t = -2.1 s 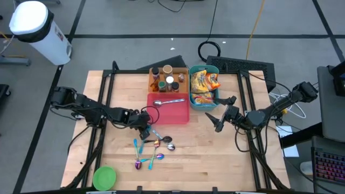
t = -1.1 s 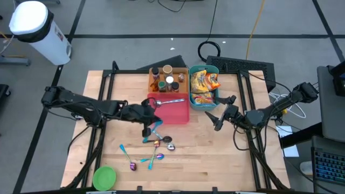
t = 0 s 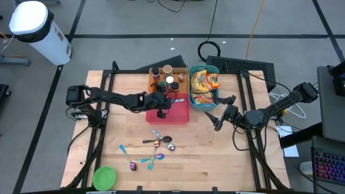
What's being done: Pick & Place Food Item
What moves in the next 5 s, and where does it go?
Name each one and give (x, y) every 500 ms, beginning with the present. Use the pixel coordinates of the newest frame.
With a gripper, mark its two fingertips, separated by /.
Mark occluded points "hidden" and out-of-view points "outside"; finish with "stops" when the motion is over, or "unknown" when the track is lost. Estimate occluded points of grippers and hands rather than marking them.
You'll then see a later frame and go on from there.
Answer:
robot's left gripper: (172, 98)/(172, 99) (174, 99)/(174, 102) (171, 96)/(173, 104) (150, 130)/(150, 138) (125, 148)/(131, 151) (118, 150)/(125, 151) (127, 147)/(133, 148) (140, 141)/(144, 145) (137, 149)/(141, 156) (132, 154)/(137, 159) (136, 156)/(136, 157)

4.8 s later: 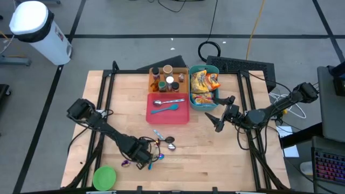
iridescent purple spoon: (133, 156) hidden (155, 126) (163, 109) (168, 103) stops
robot's left gripper: (134, 157)/(135, 158) (141, 150)/(141, 150) (155, 127)/(155, 127) (169, 104)/(169, 104) (174, 102)/(174, 103) (175, 105)/(175, 105) (173, 104)/(173, 105) stops

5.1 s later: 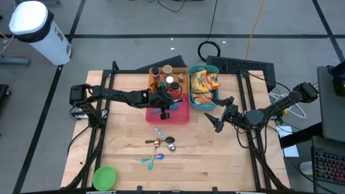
iridescent gold spoon: (154, 154) (154, 154) (154, 154) (154, 154) (154, 153) (153, 152) (154, 153) (154, 153) (154, 150) (154, 145) (155, 140)
robot's left gripper: (173, 102)/(173, 103) (170, 101)/(171, 106) (159, 122)/(159, 130) (157, 137)/(158, 146) (159, 139)/(159, 147) (159, 138)/(160, 147) (160, 138)/(161, 146) (160, 136)/(161, 145) (160, 138)/(161, 146) (161, 141)/(161, 143) (162, 142)/(162, 142)

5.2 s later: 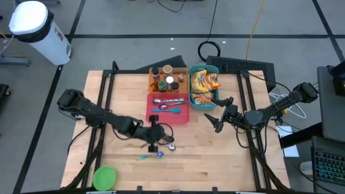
teal plastic spoon: (167, 110) (167, 110) (170, 111) (176, 113) stops
iridescent gold spoon: (155, 138) (168, 112) (170, 114) stops
black spoon: (162, 138) (162, 138) (162, 138) (162, 138) (162, 138) (162, 138) (163, 134) (165, 129) (167, 121) (169, 114) (171, 113)
robot's left gripper: (166, 135)/(166, 135) (180, 108)/(180, 108) (177, 104)/(177, 108) (171, 127)/(171, 137) (163, 139)/(163, 149) (164, 137)/(164, 146) (164, 140)/(164, 141) (167, 132)/(167, 133) (173, 112)/(173, 112) (171, 105)/(172, 111) (173, 134)/(170, 143)

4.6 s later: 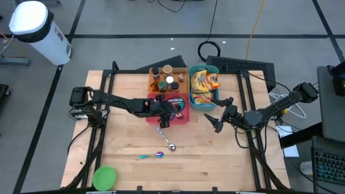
silver spoon: (167, 140) (167, 140) (167, 140) (167, 140) (166, 126) (166, 113) (169, 113) (169, 116) stops
robot's left gripper: (171, 107)/(173, 114) (172, 137)/(168, 147) (170, 137)/(167, 145) (168, 142)/(168, 143) (171, 137)/(171, 137) (172, 111)/(172, 112) (172, 109)/(173, 111) (173, 112)/(173, 118) (165, 140)/(164, 147) (157, 154)/(156, 161) (156, 150)/(156, 156)

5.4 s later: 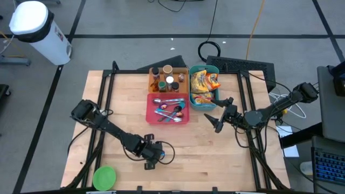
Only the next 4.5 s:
iridescent blue spoon: (154, 155) (165, 134) (169, 114) (168, 116) (167, 119) stops
robot's left gripper: (157, 153)/(157, 154) (168, 132)/(168, 133) (173, 107)/(173, 108) (172, 106)/(173, 110) (156, 94)/(157, 107) (140, 108)/(138, 121) (130, 103)/(131, 115) (131, 103)/(132, 114) (134, 105)/(135, 117) (135, 105)/(135, 117)
robot's right gripper: (204, 114)/(211, 101) (205, 113)/(211, 101) (204, 114)/(211, 101) (204, 114)/(211, 101) (204, 114)/(211, 101) (204, 114)/(211, 101) (216, 110)/(221, 96) (216, 118)/(217, 104) stops

